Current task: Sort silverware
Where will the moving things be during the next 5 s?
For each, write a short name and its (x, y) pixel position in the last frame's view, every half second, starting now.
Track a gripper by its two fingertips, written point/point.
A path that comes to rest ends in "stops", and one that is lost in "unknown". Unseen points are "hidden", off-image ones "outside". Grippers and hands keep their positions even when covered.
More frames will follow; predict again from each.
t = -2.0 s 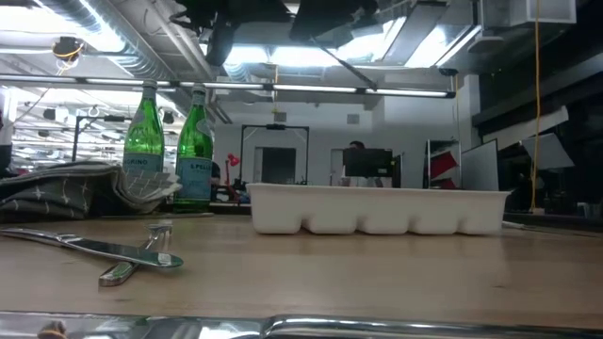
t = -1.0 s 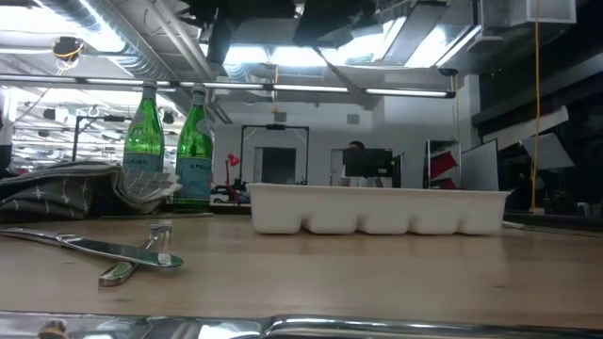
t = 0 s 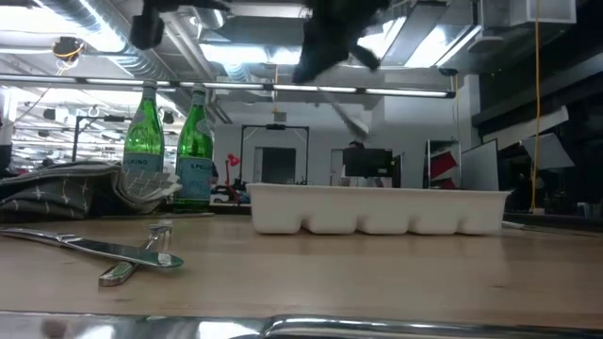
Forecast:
silver fork: (332, 105) (313, 159) (308, 187) hidden hidden hidden hidden hidden hidden hidden hidden
robot's left gripper: (230, 5)/(231, 1) (205, 23)/(206, 19) (196, 35)/(198, 32) (194, 38)/(196, 35) (191, 43)/(193, 40) (185, 39)/(186, 36) (141, 55)/(138, 49) (116, 118)/(94, 108) (85, 201)/(53, 198) (84, 244)/(52, 246) (94, 243)/(76, 245)
robot's right gripper: (297, 87)/(297, 87) (296, 165)/(296, 165) (294, 195)/(295, 196) (304, 207)/(306, 208) (299, 203)/(313, 210) (309, 174)/(323, 181) (305, 123)/(317, 134) (313, 76)/(327, 95) outside outside outside

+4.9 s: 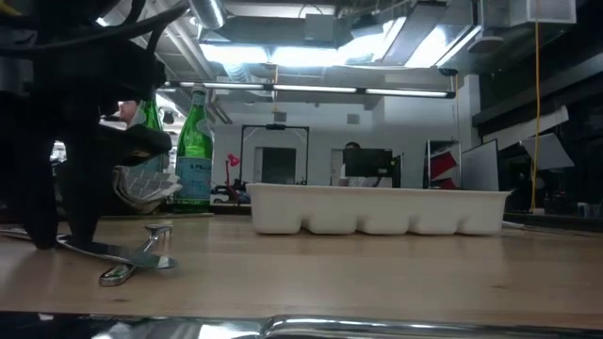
silver table knife: (82, 247) (106, 245) (110, 244) (111, 243) (111, 243) (113, 242) (117, 242) (122, 241) stops
silver fork: (141, 252) (153, 252) (161, 250) (161, 250) (161, 250) (162, 250) (166, 250) (172, 250) stops
robot's left gripper: (96, 243)/(70, 246) (80, 245)/(74, 246) (77, 243)/(67, 244) (73, 245)/(54, 246) (93, 242)/(78, 242) (84, 257)/(80, 257) (89, 237)/(84, 237) (107, 204)/(103, 202) (159, 174)/(145, 161) (177, 176)/(164, 167) (116, 223)/(98, 220)

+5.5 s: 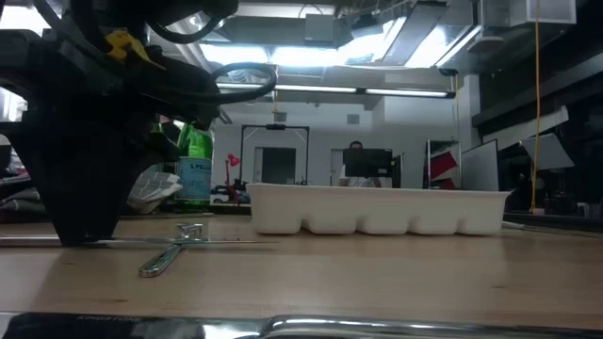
silver table knife: (122, 241) (122, 240) (121, 240) (121, 239) (121, 239) (121, 238) (126, 214) (130, 191) (156, 174) (237, 175) (318, 175)
robot's left gripper: (110, 246)/(91, 248) (126, 239)/(109, 240) (117, 245)/(99, 247) (116, 245)/(99, 247) (103, 241)/(85, 244) (108, 245)/(95, 247) (100, 249)/(98, 250) (115, 220)/(113, 220) (159, 156)/(159, 153) (316, 108)/(320, 102) (348, 132)/(352, 127)
robot's right gripper: outside outside (446, 16)/(454, 23) (471, 72)/(479, 75) (468, 86)/(477, 89) (471, 94)/(479, 97) (468, 93)/(477, 97) (468, 93)/(477, 97) (472, 95)/(480, 97) (495, 101)/(501, 99) (494, 93)/(499, 90)

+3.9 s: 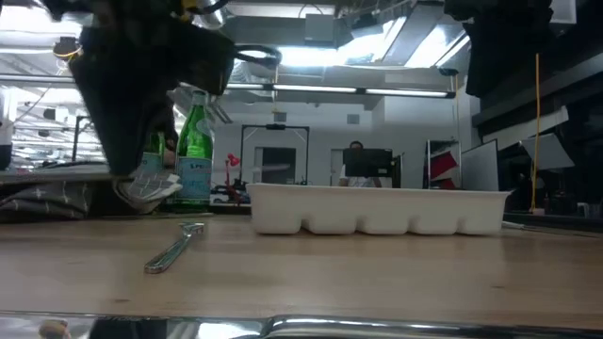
silver table knife: (134, 174) (215, 175) (296, 175) (361, 175) hidden hidden hidden hidden hidden hidden hidden
robot's left gripper: (131, 177)/(130, 175) (290, 115)/(294, 109) (344, 118)/(348, 113) (345, 179)/(349, 175) (340, 198)/(345, 192) (347, 193)/(356, 183) (364, 132)/(371, 119) (345, 93)/(352, 80) (296, 97)/(303, 86) (291, 101)/(297, 91) (290, 102)/(296, 91)
robot's right gripper: (469, 94)/(478, 97) (483, 99)/(491, 99) (497, 96)/(502, 93) (490, 84)/(495, 81) (490, 83)/(495, 80) (491, 83)/(495, 81) (508, 101)/(504, 98) (492, 137)/(500, 136) (505, 196)/(516, 195) (510, 218)/(523, 218) (512, 229)/(526, 229)

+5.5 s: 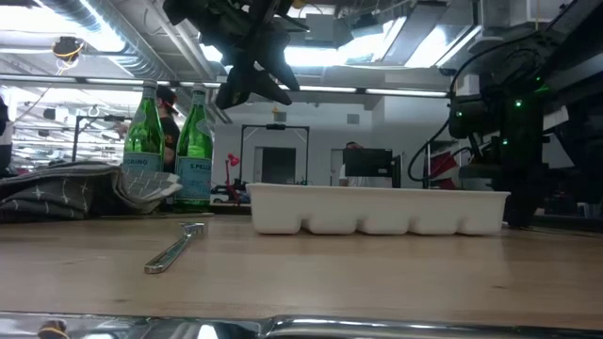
silver table knife: (520, 227) (501, 214) (483, 202) (426, 159) (376, 110) (359, 112) (362, 153) hidden hidden hidden hidden
robot's left gripper: (290, 102)/(296, 91) (282, 100)/(288, 89) (276, 101)/(283, 90) (250, 108)/(257, 98) (242, 65)/(247, 53) (242, 64)/(248, 53) (243, 72)/(250, 62) (243, 72)/(250, 63) (243, 72)/(249, 63) (231, 81)/(240, 72) (188, 115)/(197, 111)
robot's right gripper: (519, 230)/(522, 230) (518, 230)/(522, 230) (478, 206)/(482, 207) (421, 155)/(423, 157) (367, 104)/(366, 105) (350, 89)/(348, 86) (358, 165)/(354, 162) (363, 193)/(358, 190) (351, 203)/(342, 197) (349, 202)/(334, 193) (307, 148)/(298, 140)

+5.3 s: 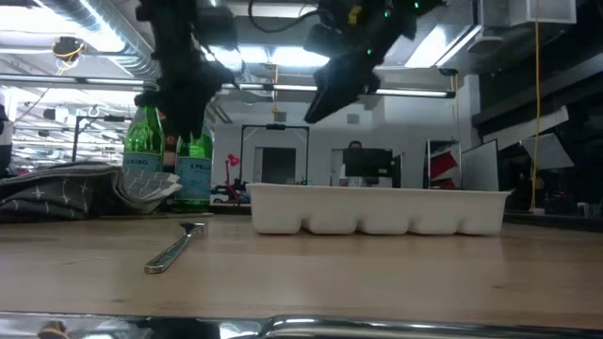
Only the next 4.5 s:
slim silver utensil: (157, 216) (157, 216) (157, 216) (156, 216) (154, 216) (153, 216) (152, 216) (151, 216) (160, 209) (165, 197)
robot's left gripper: (187, 142)/(195, 140) (175, 187)/(182, 187) (176, 205)/(183, 206) (164, 217)/(170, 218) (167, 206)/(174, 207) (159, 218)/(166, 219) (157, 223)/(162, 224) (157, 223)/(160, 224) (178, 214)/(180, 214) (171, 206)/(174, 206)
robot's right gripper: (311, 121)/(307, 120) (370, 121)/(365, 125) (377, 121)/(372, 125) (376, 121)/(371, 125) (376, 121)/(371, 125) (376, 121)/(371, 125) (376, 121)/(371, 125) (376, 121)/(371, 125) (384, 122)/(379, 126) (395, 123)/(389, 128)

